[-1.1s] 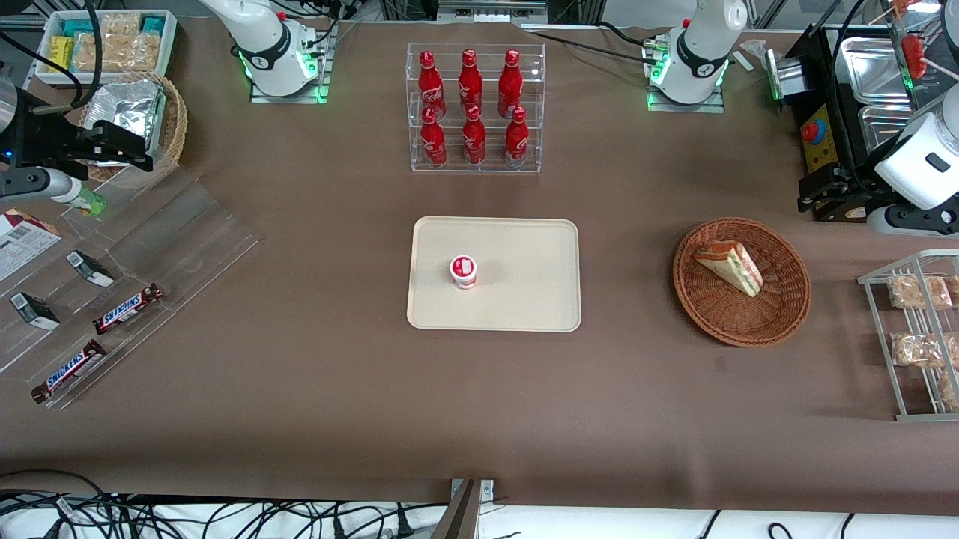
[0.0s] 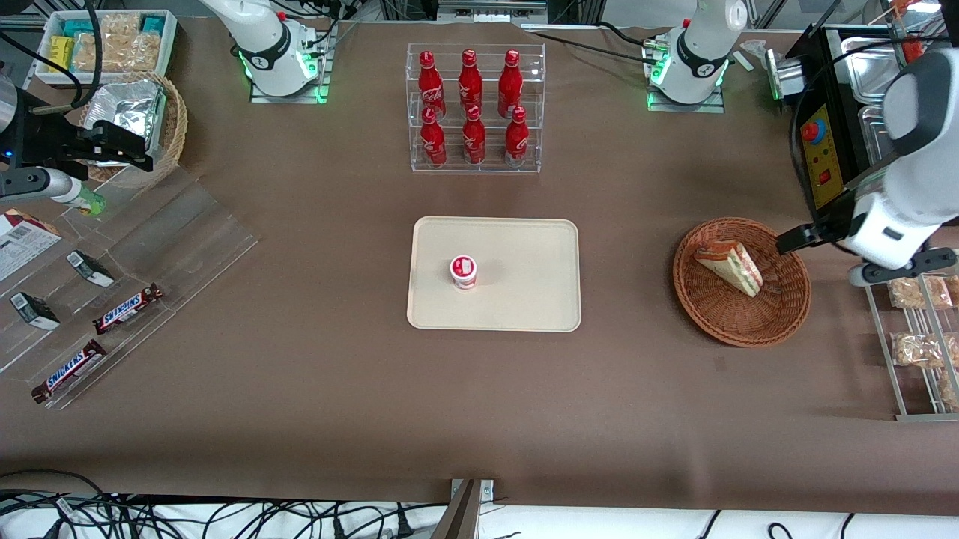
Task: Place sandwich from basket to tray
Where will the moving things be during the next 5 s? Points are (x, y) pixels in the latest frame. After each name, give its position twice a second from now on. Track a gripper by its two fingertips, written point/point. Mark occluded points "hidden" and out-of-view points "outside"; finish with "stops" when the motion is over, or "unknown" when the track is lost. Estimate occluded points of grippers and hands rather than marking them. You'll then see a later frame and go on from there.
wrapped triangular sandwich: (730, 266) (730, 266) (730, 266) (730, 266) (733, 268) (749, 271) (769, 266) (730, 257) (639, 249) (583, 254) (551, 264)
gripper: (781, 250)/(830, 237) (749, 262)/(787, 239) (730, 266)/(760, 240) (719, 273)/(745, 247) (722, 269)/(735, 257) (744, 269)/(751, 263) (773, 261)/(781, 255) (726, 248)/(736, 245) (635, 230)/(646, 231) (576, 233)/(586, 234) (544, 250)/(551, 251)

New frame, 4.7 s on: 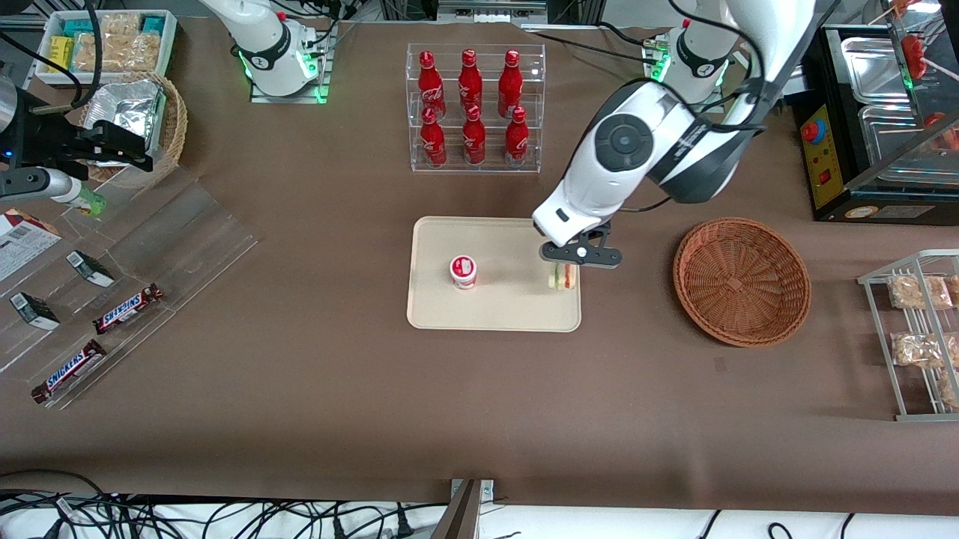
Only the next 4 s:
wrapped triangular sandwich: (562, 259) (542, 269) stops
gripper: (557, 239)/(566, 240) (537, 255)/(543, 255) (536, 259)/(543, 260) (529, 259)/(555, 262) (524, 273)/(566, 275) (577, 278)/(626, 267) (632, 272)/(683, 252) (672, 280)/(722, 258) (786, 251)/(843, 238)

